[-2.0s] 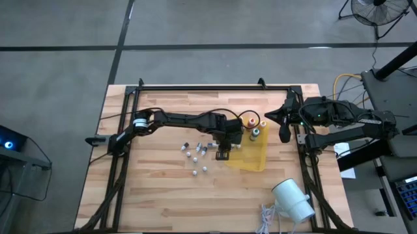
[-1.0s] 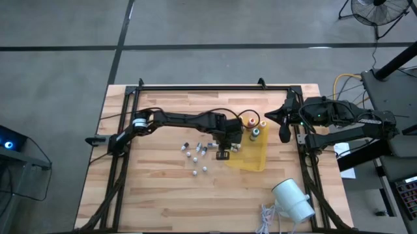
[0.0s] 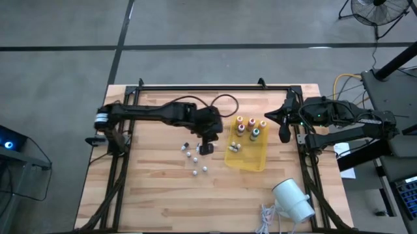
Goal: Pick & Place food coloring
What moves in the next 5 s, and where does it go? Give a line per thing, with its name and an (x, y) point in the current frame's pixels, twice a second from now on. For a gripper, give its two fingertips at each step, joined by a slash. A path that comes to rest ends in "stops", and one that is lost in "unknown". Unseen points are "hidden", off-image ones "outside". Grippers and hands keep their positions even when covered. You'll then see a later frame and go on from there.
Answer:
robot's left gripper: (217, 139)/(217, 139) (202, 142)/(202, 142) (187, 151)/(187, 151) (185, 150)/(184, 155) (187, 150)/(186, 158) (187, 151)/(187, 160) (183, 151)/(184, 159) (177, 142)/(180, 149) (175, 139)/(180, 145) (179, 138)/(184, 144) (183, 141)/(188, 147)
robot's right gripper: (264, 116)/(264, 116) (262, 116)/(262, 116) (255, 118)/(255, 118) stops

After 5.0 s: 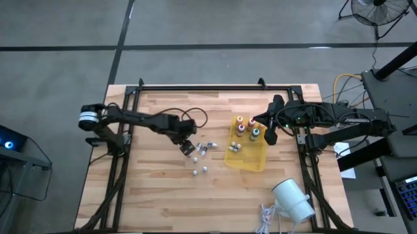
robot's left gripper: (183, 141)/(188, 147) (182, 141)/(186, 147) (183, 141)/(188, 147) (183, 141)/(188, 147) (183, 143)/(187, 148) (184, 146)/(187, 149) (185, 148)/(186, 150) (195, 136)/(196, 137) (212, 100)/(213, 101) (224, 55)/(226, 56) (230, 30)/(231, 31)
robot's right gripper: (253, 119)/(253, 119) (253, 119)/(253, 119) (253, 119)/(253, 119) (253, 119)/(253, 119) (253, 119)/(253, 119) (253, 119)/(253, 119) (253, 119)/(253, 119) (253, 119)/(253, 119) (257, 117)/(257, 117) (261, 101)/(261, 101) (269, 79)/(270, 79)

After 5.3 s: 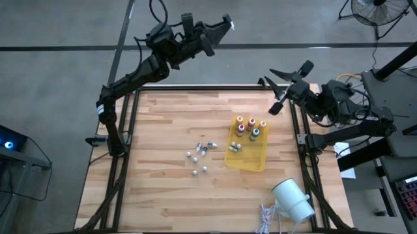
robot's right gripper: (264, 76)/(268, 71) (253, 60)/(264, 48) (238, 45)/(250, 34) (233, 38)/(245, 26) (233, 36)/(245, 25) stops

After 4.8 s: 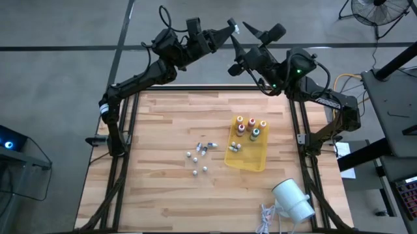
black food coloring bottle with white cap: (233, 25) (233, 25) (233, 25) (233, 25) (233, 25) (234, 25) (235, 27) (236, 27) (237, 35) (242, 64) (245, 100)
robot's left gripper: (236, 26)/(235, 26) (236, 26)/(236, 26) (236, 26)/(236, 26) (236, 26)/(236, 26) (236, 27)/(236, 27) (232, 23)/(232, 24) (224, 17)/(223, 18) (225, 19)/(224, 21) (221, 17)/(220, 19) (214, 18)/(215, 20) (212, 20)/(213, 22)
robot's right gripper: (232, 35)/(243, 24) (234, 33)/(240, 26) (235, 32)/(238, 29) (236, 31)/(238, 29) (236, 31)/(238, 29) (237, 30)/(239, 28) (239, 32)/(240, 30) (239, 32)/(241, 31) (240, 39)/(241, 37) (243, 66)/(245, 64) (247, 102)/(248, 101)

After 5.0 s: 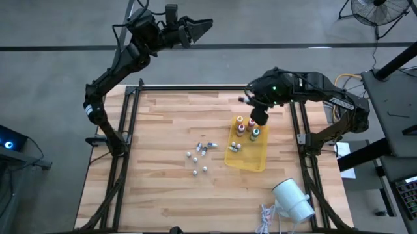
robot's left gripper: (212, 20)/(213, 22) (213, 25)/(214, 27) (209, 31)/(211, 34) (208, 35)/(210, 38) (208, 36)/(211, 40) (208, 37)/(210, 40) (208, 37)/(211, 40) stops
robot's right gripper: (247, 102)/(248, 101) (255, 121)/(255, 120) (250, 137)/(250, 135) (248, 147)/(248, 146) (254, 150)/(254, 149) (253, 151)/(253, 150) (252, 149)/(252, 147) (254, 150)/(254, 148) (253, 148)/(252, 146) (247, 141)/(246, 140) (247, 142)/(246, 141)

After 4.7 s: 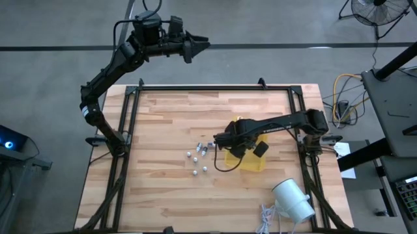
robot's left gripper: (208, 40)/(211, 43) (208, 40)/(211, 43) (208, 40)/(211, 43) (208, 40)/(211, 43) (208, 40)/(211, 44) (208, 40)/(211, 43) (208, 40)/(211, 43) (208, 40)/(211, 43) (208, 42)/(210, 46) (206, 50)/(209, 54) (203, 61)/(205, 67)
robot's right gripper: (248, 141)/(246, 140) (247, 143)/(246, 142) (250, 145)/(249, 144) (247, 146)/(246, 145) (250, 146)/(249, 145) (250, 147)/(249, 145) (251, 147)/(248, 145) (251, 147)/(248, 144) (237, 152)/(235, 148) (229, 151)/(228, 146) (230, 150)/(230, 145)

